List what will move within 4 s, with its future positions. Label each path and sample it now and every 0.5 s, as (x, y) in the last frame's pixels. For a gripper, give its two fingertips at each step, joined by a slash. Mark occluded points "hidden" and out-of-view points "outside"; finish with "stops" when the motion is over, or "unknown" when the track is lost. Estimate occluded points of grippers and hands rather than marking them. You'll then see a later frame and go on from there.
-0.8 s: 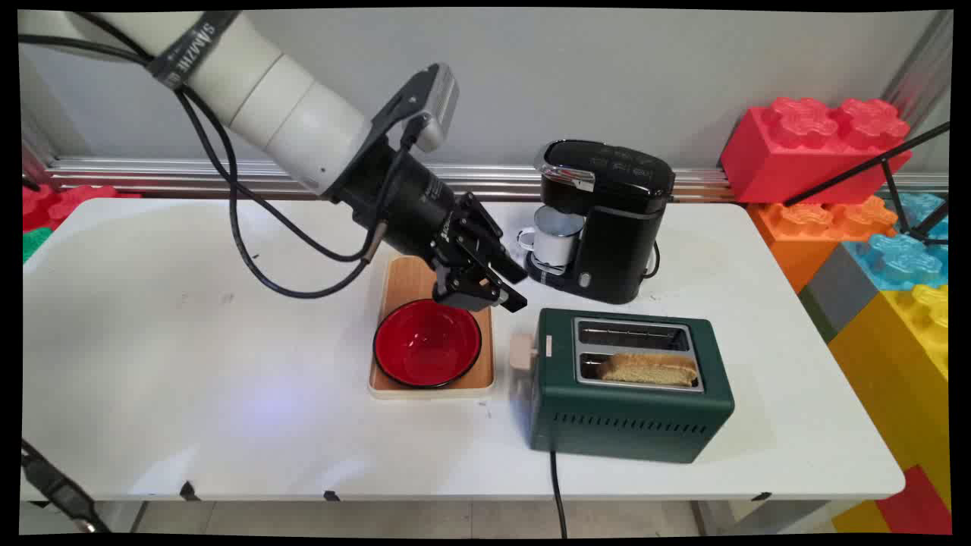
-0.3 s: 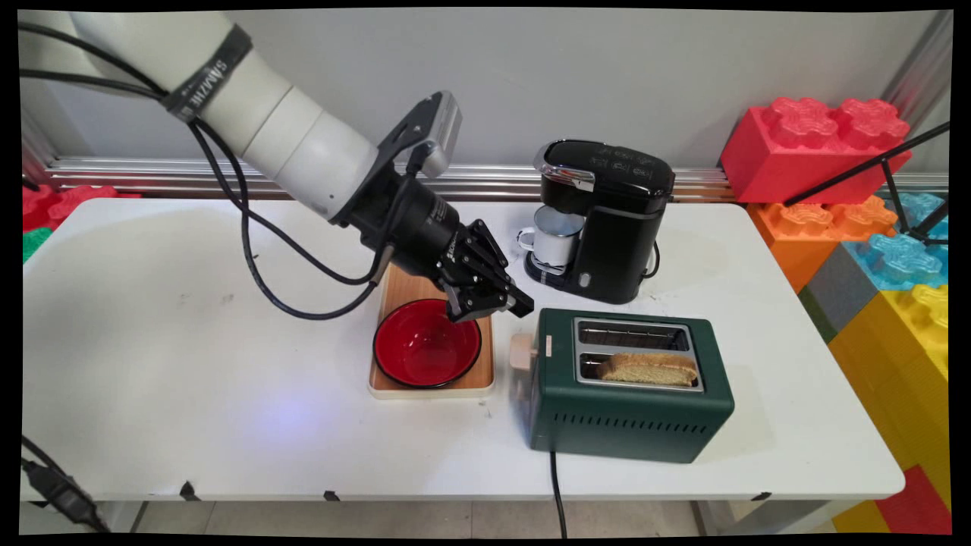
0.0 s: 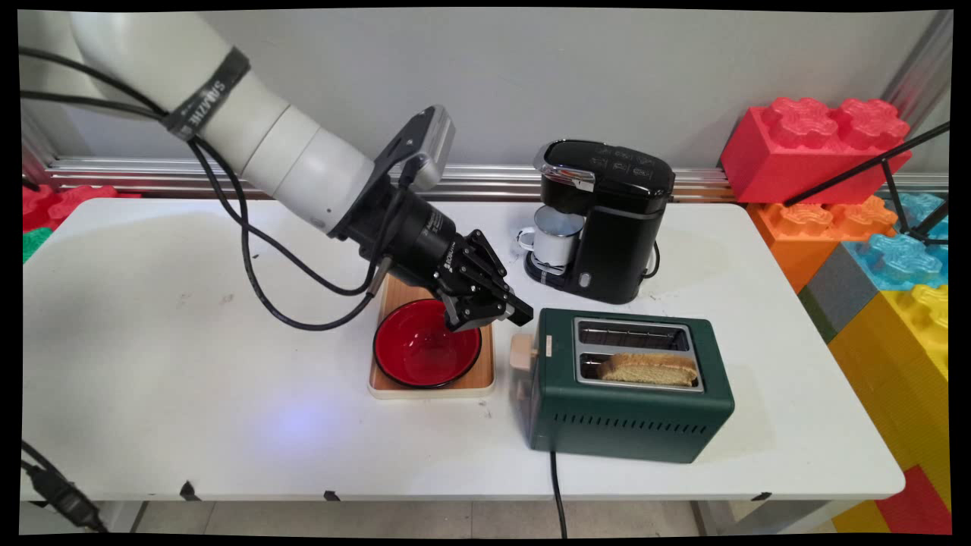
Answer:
beige toaster lever: (520, 352) (520, 352) (520, 353) (520, 353) (521, 357) (522, 359) (520, 364) (517, 372) (516, 379)
black robot gripper: (526, 320)/(531, 312) (528, 326)/(532, 318) (531, 332)/(536, 324) (535, 338)/(539, 331) (536, 344)/(540, 337) (536, 351)/(540, 343) (534, 356)/(539, 349) (529, 364)/(534, 357) (525, 370)/(529, 362)

